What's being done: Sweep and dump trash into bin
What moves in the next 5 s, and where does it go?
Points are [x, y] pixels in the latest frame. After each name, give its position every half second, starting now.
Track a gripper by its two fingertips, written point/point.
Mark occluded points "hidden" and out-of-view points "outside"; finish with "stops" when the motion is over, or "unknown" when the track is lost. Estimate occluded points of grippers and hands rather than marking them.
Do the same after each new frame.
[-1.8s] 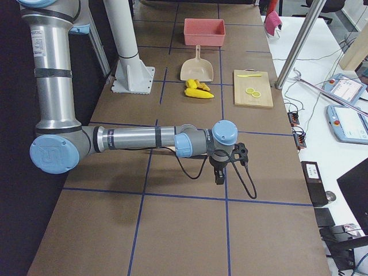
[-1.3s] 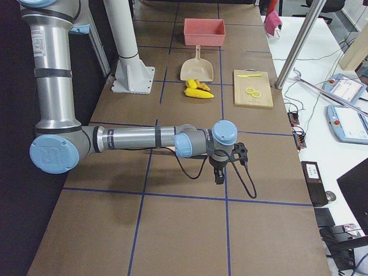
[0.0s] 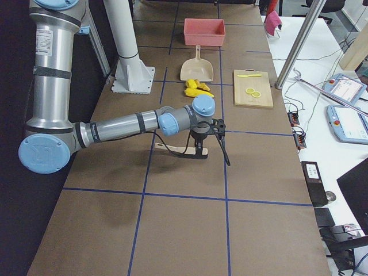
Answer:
beige hand brush with black bristles: [184, 151] [184, 151] [184, 151] [184, 151] [186, 143] [188, 131] [191, 120] [194, 110] [194, 106] [194, 104] [195, 103]
robot's left gripper: [219, 1]/[216, 6] [220, 1]/[216, 6] [220, 1]/[216, 6] [220, 2]/[216, 7] [223, 12]/[216, 16] [218, 31]/[208, 33] [210, 43]/[199, 46] [203, 50]/[191, 52] [204, 53]/[192, 54] [204, 56]/[193, 56] [202, 57]/[194, 58]
robot's right gripper: [194, 136]/[194, 152] [178, 136]/[176, 151] [171, 141]/[170, 155] [168, 146]/[167, 155] [168, 141]/[168, 145] [171, 127]/[171, 131] [174, 118]/[175, 122] [177, 109]/[178, 113] [177, 107]/[178, 111] [177, 106]/[178, 110] [178, 104]/[179, 107]

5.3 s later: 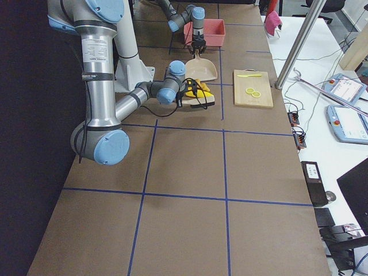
beige hand brush with black bristles: [195, 102] [195, 102] [195, 102] [194, 102] [192, 101] [191, 100] [191, 97] [192, 94] [194, 90] [195, 87] [198, 86]
beige dustpan: [200, 67] [201, 67] [201, 67] [199, 67] [199, 67] [199, 68] [199, 69] [200, 71] [199, 74] [199, 77] [200, 79]
yellow corn cob: [199, 93] [199, 93] [199, 93] [199, 93] [199, 93] [199, 93] [199, 93] [200, 91] [200, 88] [200, 84] [200, 83]
robot's left gripper: [199, 59]/[194, 59] [201, 58]/[197, 59] [201, 58]/[197, 59] [201, 57]/[197, 58] [201, 57]/[197, 57] [202, 57]/[197, 57] [203, 59]/[199, 59] [203, 61]/[198, 61] [201, 65]/[197, 65] [201, 67]/[197, 68] [201, 70]/[197, 70]
robot's right gripper: [178, 104]/[179, 107] [178, 103]/[179, 107] [179, 103]/[179, 106] [178, 99]/[178, 102] [176, 98]/[176, 101] [175, 98]/[174, 101] [175, 95]/[175, 98] [177, 91]/[177, 94] [179, 87]/[178, 91] [179, 84]/[179, 87] [182, 81]/[181, 84]

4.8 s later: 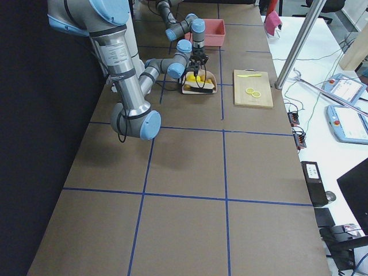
beige hand brush with black bristles: [196, 86] [201, 87] [205, 88] [205, 94] [206, 100] [206, 106] stops
beige dustpan: [199, 79] [201, 78] [203, 77] [210, 59] [217, 40] [223, 22] [225, 9] [225, 1] [222, 2] stops
yellow corn cob: [200, 83] [201, 84] [203, 84] [210, 64] [217, 45] [223, 25] [224, 12] [223, 4] [219, 9] hidden hidden
small yellow toy vegetable: [191, 78] [194, 77] [196, 76] [202, 58] [209, 39] [215, 21] hidden hidden [214, 2] [206, 11] [193, 26]
brownish toy ginger root: [204, 79] [206, 80] [208, 79] [214, 60] [220, 41] [225, 22] hidden hidden [224, 6] hidden hidden
robot's left gripper: [201, 69]/[196, 69] [201, 71]/[197, 71] [203, 69]/[198, 70] [208, 62]/[204, 63] [215, 40]/[210, 41] [220, 19]/[216, 20] outside/[219, 0] outside outside outside outside
robot's right gripper: [180, 83]/[179, 86] [184, 80]/[184, 83] [188, 81]/[187, 85] [187, 90]/[187, 93] [186, 98]/[186, 102] [187, 102]/[187, 105] [188, 104]/[188, 107] stops

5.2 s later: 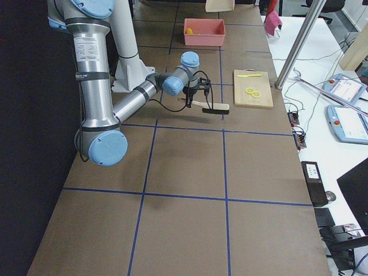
beige hand brush with black bristles: [208, 107] [208, 107] [208, 108] [208, 108] [208, 108] [208, 108] [208, 108] [208, 108] [207, 113] [205, 118] [197, 132]
beige dustpan: [220, 2] [214, 20] [208, 38] [202, 57] [199, 63] [198, 67] stops
robot's left gripper: outside outside [217, 29]/[213, 29] [206, 46]/[201, 46] [201, 54]/[196, 54] [201, 57]/[197, 56] [204, 56]/[196, 56] [207, 52]/[195, 52] [212, 35]/[200, 37] [224, 19]/[213, 22] [230, 10]/[220, 15]
robot's right gripper: [190, 103]/[189, 107] [190, 105]/[189, 108] [190, 105]/[189, 108] [190, 105]/[190, 108] [190, 104]/[190, 108] [190, 105]/[190, 108] [190, 105]/[190, 108] [190, 104]/[190, 108] [190, 105]/[190, 108] [188, 112]/[188, 116] [178, 132]/[177, 136]

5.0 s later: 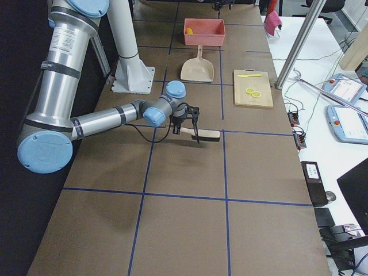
beige hand brush with black bristles: [196, 133] [192, 154] [191, 157] [189, 157] [186, 156] stops
robot's left gripper: [230, 10]/[220, 14] [232, 7]/[222, 11] [232, 7]/[222, 11] [232, 6]/[222, 11] [232, 6]/[222, 11] [231, 6]/[222, 11] [226, 4]/[218, 10] outside/[217, 3] outside/[217, 1] outside/[216, 1] outside/[213, 2]
robot's right gripper: [177, 134]/[177, 138] [174, 153]/[173, 157] [173, 153]/[173, 158] [170, 154]/[170, 159] [169, 154]/[168, 159] [178, 143]/[176, 159] [184, 144]/[182, 161] [192, 153]/[192, 171] [196, 157]/[197, 175] [197, 163]/[198, 181] [200, 167]/[201, 186]

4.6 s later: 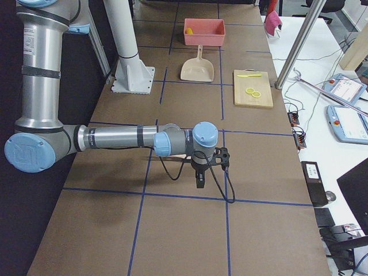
robot's left gripper: outside/[215, 1] outside/[213, 2] outside/[211, 3] outside/[208, 4] [210, 1]/[208, 5] [213, 0]/[211, 4] stops
robot's right gripper: [197, 165]/[199, 183] [200, 167]/[202, 186] [202, 167]/[204, 186] [208, 161]/[210, 180] [209, 165]/[211, 185] [210, 165]/[211, 184] [209, 166]/[210, 186] [210, 166]/[211, 185] [212, 164]/[213, 183] stops

